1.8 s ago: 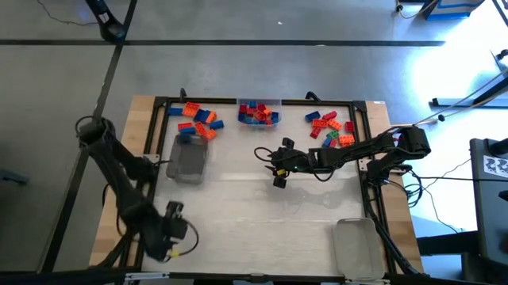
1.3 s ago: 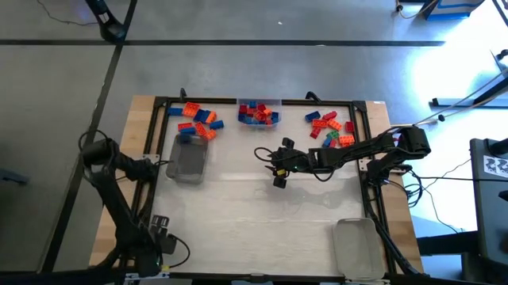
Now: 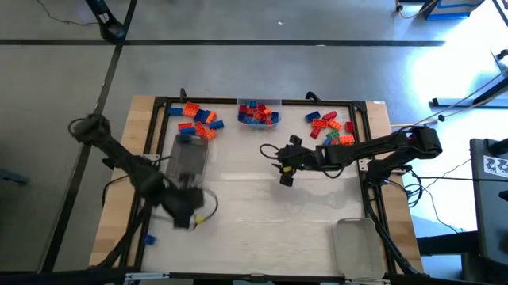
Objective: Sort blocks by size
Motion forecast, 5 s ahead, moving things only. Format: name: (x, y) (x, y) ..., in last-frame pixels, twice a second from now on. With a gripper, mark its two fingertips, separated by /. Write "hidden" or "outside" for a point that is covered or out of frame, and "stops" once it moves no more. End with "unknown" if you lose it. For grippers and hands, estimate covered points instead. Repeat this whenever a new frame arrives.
blue block: hidden (230, 142) (251, 109) hidden (253, 118) stops
robot's left gripper: (200, 199)/(200, 206) (232, 139)/(233, 145) (250, 109)/(253, 114) (250, 108)/(255, 118) (243, 141)/(243, 155) (244, 170)/(241, 185) (205, 200)/(202, 213) (171, 215)/(171, 229) (159, 230)/(157, 244) (152, 232)/(149, 246) (152, 234)/(151, 242)
robot's right gripper: (272, 163)/(275, 154) (274, 151)/(279, 142) (274, 145)/(279, 137) (274, 146)/(279, 138) (273, 149)/(278, 141) (273, 151)/(277, 143) (274, 154)/(278, 145) stops

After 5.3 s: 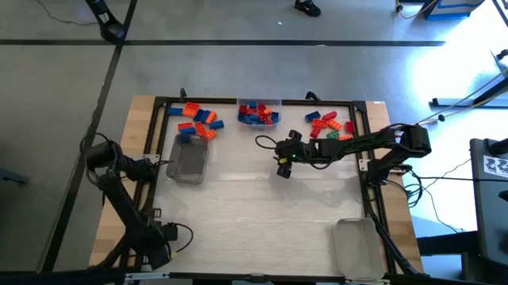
robot's left gripper: (154, 233)/(154, 240) (194, 192)/(195, 200) (232, 132)/(234, 138) (246, 107)/(250, 112) (246, 98)/(253, 107) (233, 107)/(239, 118) (218, 129)/(223, 140) (218, 134)/(222, 145) stops
robot's right gripper: (274, 157)/(277, 148) (273, 156)/(276, 148) (272, 155)/(275, 147) (269, 152)/(273, 144) (270, 148)/(274, 140) (268, 147)/(272, 139) (297, 136)/(303, 129) (324, 144)/(333, 140) (327, 150)/(340, 146) (326, 152)/(335, 149) (327, 150)/(334, 149)

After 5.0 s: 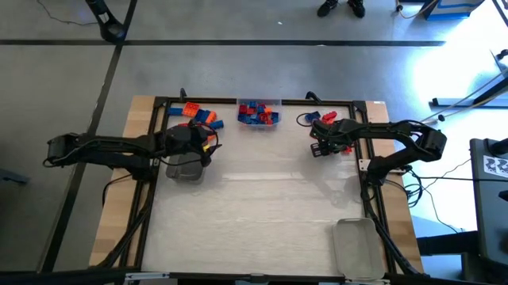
long red block: hidden (332, 146) (332, 146) (332, 151) (331, 164) (342, 204) hidden hidden hidden hidden hidden
robot's right gripper: (327, 150)/(334, 149) (328, 145)/(337, 144) (329, 145)/(337, 143) (333, 150)/(337, 149) (327, 164)/(331, 162) (340, 204)/(344, 202) (360, 229)/(364, 227) (358, 238)/(363, 236) (358, 239)/(362, 236) (359, 239)/(363, 237) (354, 240)/(358, 238)

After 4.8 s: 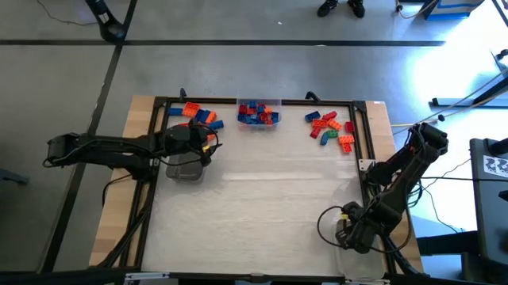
large orange block: (346, 139) (346, 139) (346, 139) (346, 139) hidden (346, 139) (345, 139) hidden hidden (317, 159) (319, 163)
small blue block: (324, 139) (324, 139) (324, 139) (324, 139) (324, 139) (324, 139) (319, 143) (315, 146) hidden hidden hidden
robot's right gripper: (355, 239)/(359, 236) (354, 237)/(359, 235) (355, 240)/(366, 237) (337, 169)/(345, 168) (344, 138)/(357, 135) (331, 142)/(346, 140) (329, 142)/(343, 140) (325, 148)/(338, 144) (308, 167)/(320, 160) (319, 164)/(323, 150) (319, 167)/(319, 154)

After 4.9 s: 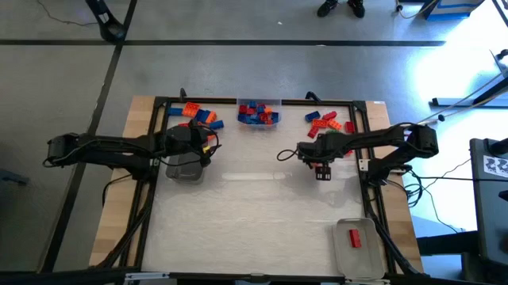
large orange block: (319, 163) hidden hidden hidden hidden hidden hidden (345, 245) stops
robot's right gripper: (320, 167)/(321, 153) (319, 165)/(319, 158) (317, 172)/(320, 166) (327, 204)/(332, 199) (344, 233)/(350, 230) (348, 243)/(356, 239) (348, 245)/(360, 237) (315, 189)/(325, 180) (309, 146)/(322, 139) (306, 122)/(319, 119) (303, 124)/(316, 122)

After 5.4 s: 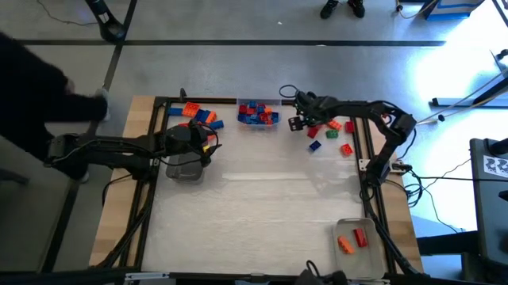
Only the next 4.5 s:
large red-orange block: (319, 123) (295, 139) (291, 143) (290, 143) (290, 143) (291, 152) (291, 158) (291, 158) (291, 159) hidden
small red block: (313, 132) (310, 144) stops
robot's right gripper: (299, 126)/(311, 124) (281, 146)/(291, 141) (294, 140)/(297, 128) (293, 147)/(294, 135) (289, 145)/(290, 140) (296, 150)/(296, 150) (293, 156)/(295, 149) (290, 163)/(291, 150) (296, 163)/(296, 157) (308, 184)/(311, 178)

